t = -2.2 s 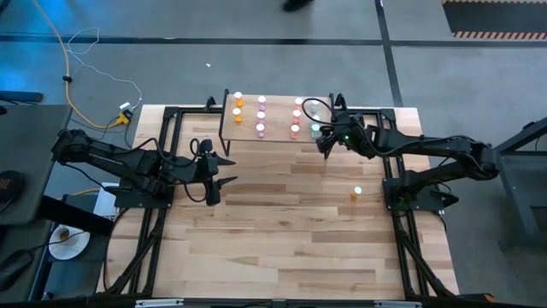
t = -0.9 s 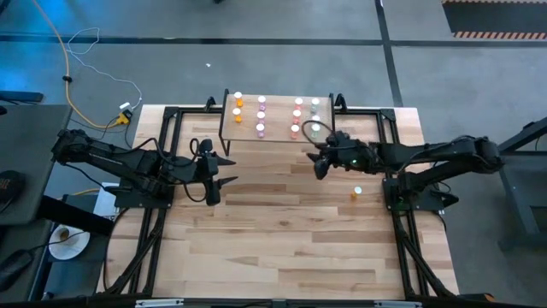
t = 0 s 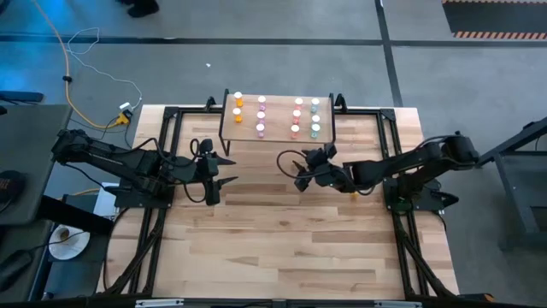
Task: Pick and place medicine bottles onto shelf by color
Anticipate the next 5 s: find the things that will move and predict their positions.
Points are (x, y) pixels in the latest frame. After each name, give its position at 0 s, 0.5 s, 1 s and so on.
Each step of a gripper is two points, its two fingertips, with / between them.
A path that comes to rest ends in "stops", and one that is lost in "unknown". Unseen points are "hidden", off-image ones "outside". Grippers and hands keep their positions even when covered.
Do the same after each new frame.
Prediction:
robot's right gripper: (293, 161)/(301, 152) (307, 134)/(316, 125) (323, 119)/(329, 107) (327, 116)/(332, 105) (321, 119)/(325, 109) (321, 122)/(324, 110) (318, 122)/(321, 112) (316, 124)/(319, 113) (316, 120)/(319, 110) stops

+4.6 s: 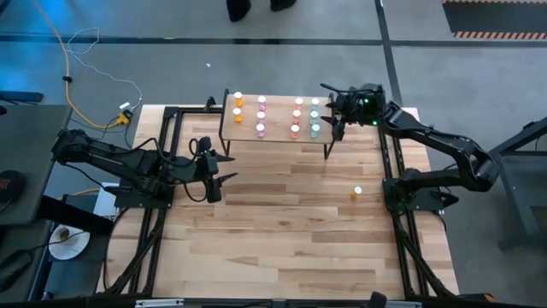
robot's right gripper: (320, 117)/(325, 107) (320, 123)/(325, 112) (321, 126)/(326, 116) (320, 128)/(325, 117) (326, 131)/(333, 122) (333, 152)/(340, 143) (342, 173)/(349, 164) (347, 188)/(354, 180) (353, 194)/(359, 186) (356, 199)/(363, 192) (360, 194)/(368, 188)

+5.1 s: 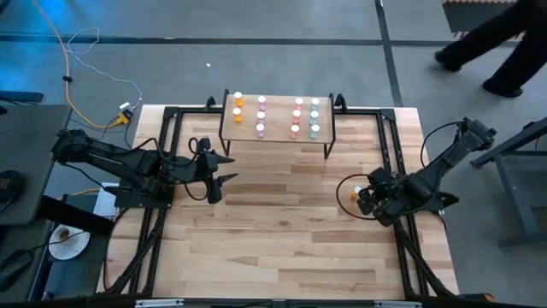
orange medicine bottle: (356, 193) (356, 193) (356, 193) (356, 193) (356, 193) (355, 193) (351, 196) (338, 201) (322, 199) (304, 198) (285, 197)
robot's left gripper: (235, 161)/(238, 173) (235, 163)/(238, 175) (235, 163)/(238, 175) (235, 163)/(238, 175) (235, 163)/(238, 175) (235, 163)/(238, 175) (235, 162)/(238, 175) (231, 151)/(238, 167) (240, 164)/(246, 180) (251, 186)/(255, 203) (251, 187)/(254, 204)
robot's right gripper: (359, 194)/(368, 187) (357, 199)/(367, 192) (354, 200)/(365, 195) (352, 197)/(363, 193) (350, 190)/(361, 188) (353, 190)/(358, 189) (350, 192)/(354, 191) (337, 200)/(342, 198) (322, 199)/(327, 195) (303, 196)/(306, 191) (282, 195)/(284, 189)

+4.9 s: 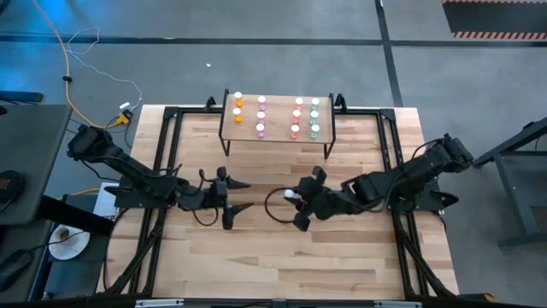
orange medicine bottle: (288, 198) (275, 194) (271, 189) (267, 184) (264, 180) (262, 176) (262, 175) (262, 174) (262, 173) (261, 168) (260, 163)
robot's left gripper: (251, 186)/(254, 203) (255, 184)/(257, 200) (259, 183)/(260, 200) (262, 174)/(263, 190) (263, 168)/(263, 184) (264, 165)/(264, 181) (263, 163)/(264, 179) (264, 167)/(263, 176) stops
robot's right gripper: (285, 197)/(288, 191) (272, 194)/(274, 188) (268, 190)/(269, 185) (264, 184)/(265, 179) (261, 178)/(262, 172) (259, 177)/(260, 172) (258, 177)/(259, 172) (259, 176)/(259, 171) (259, 176)/(259, 171) (258, 176)/(259, 166) (259, 167)/(262, 157)

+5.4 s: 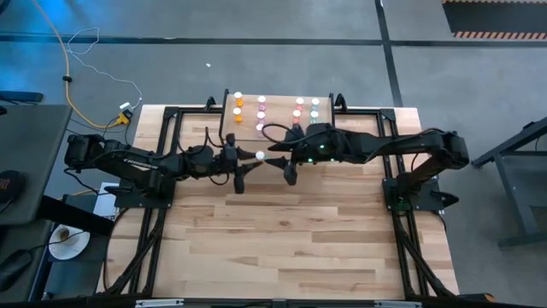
orange medicine bottle: (260, 159) (250, 150) (241, 141) (234, 133) (237, 132) (238, 131) (238, 132) (237, 132) stops
robot's left gripper: (262, 158)/(263, 163) (251, 150)/(253, 155) (233, 137)/(237, 141) (235, 131)/(238, 135) (237, 128)/(241, 132) (238, 128)/(241, 132) (239, 129)/(243, 132) (237, 132)/(241, 135) (241, 130)/(245, 133) (237, 127)/(242, 130) (234, 127)/(239, 129)
robot's right gripper: (265, 161)/(267, 151) (281, 149)/(284, 138) stops

